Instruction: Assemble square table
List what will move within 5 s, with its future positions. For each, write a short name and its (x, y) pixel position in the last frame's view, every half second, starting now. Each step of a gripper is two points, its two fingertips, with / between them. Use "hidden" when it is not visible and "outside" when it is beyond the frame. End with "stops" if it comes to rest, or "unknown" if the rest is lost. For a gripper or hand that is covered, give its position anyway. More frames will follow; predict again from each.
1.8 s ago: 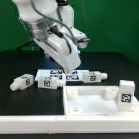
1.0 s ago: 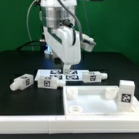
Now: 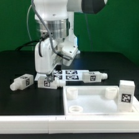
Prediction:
white table leg: (50, 83) (50, 83) (53, 82) (55, 80) (61, 79) (63, 79) (57, 79) (54, 79) (55, 79) (55, 79) (57, 79)
gripper: (57, 71)/(51, 80) (57, 74)/(51, 83) (57, 77)/(53, 84) (65, 76)/(65, 80) (68, 74)/(71, 78) (64, 75)/(70, 78) (56, 75)/(64, 77) (49, 75)/(62, 77) (47, 72)/(66, 73) (41, 73)/(61, 75) (50, 78)/(70, 77)

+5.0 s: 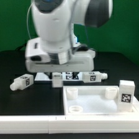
white table leg: (57, 79) (61, 79) (60, 79) (60, 79) (58, 79) (61, 72) (63, 66) (66, 63) (62, 64) (71, 62) (74, 63)
gripper: (50, 78)/(70, 77) (52, 74)/(71, 74) (47, 75)/(67, 75) (49, 78)/(69, 79) (51, 80)/(64, 80) (55, 74)/(64, 74) (58, 67)/(67, 67) (62, 58)/(73, 57) (56, 59)/(67, 59) (58, 53)/(70, 55) (71, 56)/(83, 56)

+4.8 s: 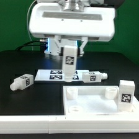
white table leg: (70, 63) (80, 63) (86, 65) (81, 78) (77, 88) (75, 93) (73, 94) (73, 94) (73, 94) (73, 94) (75, 94)
white square tabletop: (98, 102) (98, 102) (98, 102) (98, 102) (98, 102) (97, 102) (96, 102) (95, 102) (95, 102) (95, 102) (97, 102)
gripper: (66, 54)/(78, 55) (84, 54)/(97, 54) (76, 62)/(89, 62) (72, 74)/(85, 74) (72, 82)/(85, 83) (70, 87)/(83, 88) (65, 86)/(81, 88) (59, 87)/(88, 89) (61, 90)/(92, 90) (64, 88)/(83, 89) (66, 87)/(78, 89)

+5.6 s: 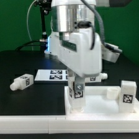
white table leg: (77, 93) (77, 94) (78, 95) (78, 95) (78, 95) (78, 95) (77, 95) (78, 96) (78, 96) (78, 96) (77, 95)
white square tabletop: (100, 102) (100, 102) (100, 102) (100, 102) (100, 102) (100, 102) (100, 102) (100, 102) (100, 102) (98, 102) (97, 101)
gripper: (73, 86)/(77, 90) (75, 86)/(76, 90) (75, 85)/(81, 92) (69, 86)/(91, 92) (69, 89)/(94, 92) (70, 88)/(80, 91) (70, 87)/(72, 92) (67, 86)/(78, 92) (60, 87)/(86, 92) (54, 88)/(85, 90) (63, 89)/(76, 89)

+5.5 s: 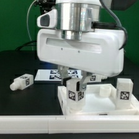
white square tabletop: (96, 101) (97, 101) (98, 102) (99, 102) stops
gripper: (68, 87)/(79, 90) (68, 86)/(71, 90) (68, 84)/(72, 92) (62, 85)/(84, 92) (69, 86)/(99, 88) (73, 87)/(86, 88) (73, 86)/(80, 89) (74, 86)/(77, 90) (73, 85)/(97, 92) (64, 89)/(94, 90) (72, 90)/(86, 91)

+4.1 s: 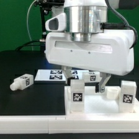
gripper: (72, 86)/(97, 91) (65, 90)/(95, 91) (72, 90)/(85, 92) (71, 88)/(79, 91) (73, 88)/(74, 92) (70, 85)/(89, 93) (60, 84)/(89, 88) (68, 85)/(80, 87) (73, 85)/(73, 85) (76, 81)/(77, 81) (60, 84)/(88, 85)

